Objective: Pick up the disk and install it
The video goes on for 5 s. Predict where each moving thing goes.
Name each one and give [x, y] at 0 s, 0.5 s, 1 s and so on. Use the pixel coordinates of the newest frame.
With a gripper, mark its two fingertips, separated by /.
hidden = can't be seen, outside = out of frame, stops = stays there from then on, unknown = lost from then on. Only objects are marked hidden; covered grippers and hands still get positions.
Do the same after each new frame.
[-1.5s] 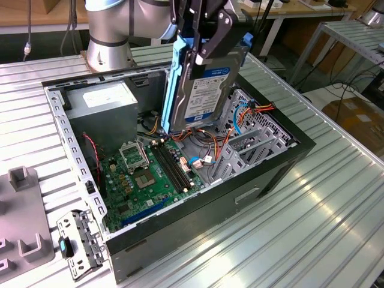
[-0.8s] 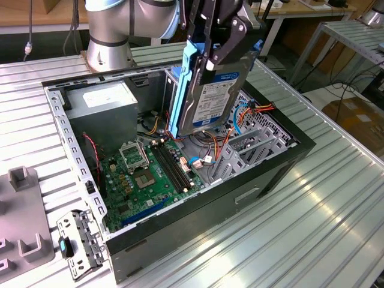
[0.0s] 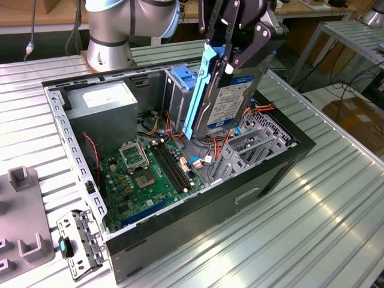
hard disk in blue caddy: [227, 92] [233, 93] [239, 95] [246, 96] [252, 98] [257, 98] [262, 99] [265, 99] [268, 99] [269, 100] [267, 103]
gripper: [213, 72]/[224, 84] [222, 71]/[233, 83] [228, 73]/[239, 85] [236, 79]/[248, 90] [243, 79]/[255, 91] [249, 80]/[260, 92] [254, 81]/[266, 92] [258, 80]/[270, 91] [262, 80]/[273, 91] [261, 85]/[272, 95] [259, 87]/[270, 97]

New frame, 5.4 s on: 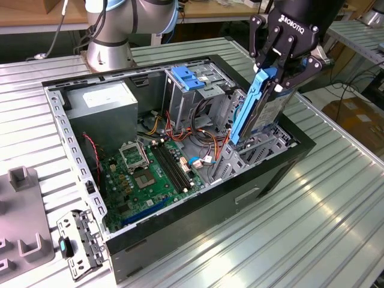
hard disk in blue caddy: [266, 104] [265, 106] [265, 106] [265, 107] [265, 107] [265, 108] [265, 109] [265, 111] [264, 112] stops
gripper: [258, 88]/[269, 98] [258, 90]/[268, 101] [257, 91]/[268, 101] [257, 91]/[268, 102] [257, 92]/[268, 102] [258, 92]/[268, 103] [257, 94]/[268, 105] [256, 96]/[267, 106] [256, 97]/[266, 107] [255, 99]/[265, 109] [254, 101]/[264, 111]

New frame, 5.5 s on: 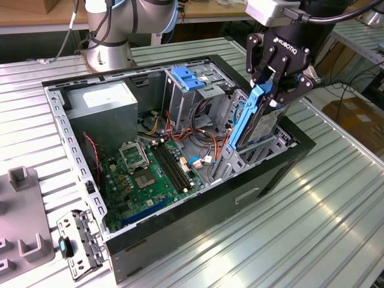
hard disk in blue caddy: [263, 116] [262, 117] [261, 119] [261, 120] [260, 121] [260, 122] [242, 153] stops
gripper: [254, 101]/[264, 111] [253, 101]/[263, 112] [252, 104]/[262, 114] [251, 106]/[261, 116] [250, 107]/[260, 118] [250, 108]/[260, 118] [249, 106]/[261, 119] [248, 112]/[258, 123] [250, 122]/[251, 123] [248, 126]/[248, 127] [248, 127]/[248, 127]

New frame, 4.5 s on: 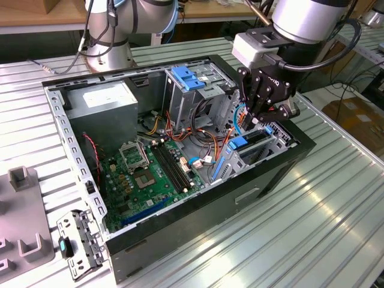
gripper: [248, 126]/[248, 127] [248, 127]/[248, 127] [248, 127]/[248, 127] [249, 126]/[249, 127] [254, 124]/[254, 125] [261, 122]/[261, 122] [263, 121]/[263, 121] [264, 119]/[265, 119] [273, 115]/[273, 115] [276, 113]/[277, 113] [276, 113]/[277, 113]

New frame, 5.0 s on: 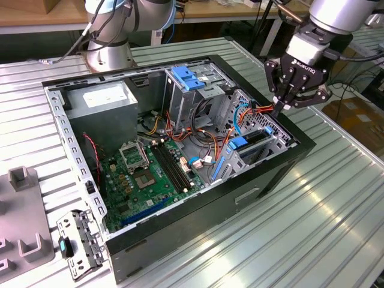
gripper: [276, 113]/[277, 113] [277, 111]/[278, 111] [278, 110]/[278, 111] [278, 110]/[278, 110] [278, 108]/[278, 108] [280, 104]/[280, 104] [278, 102]/[281, 104] stops

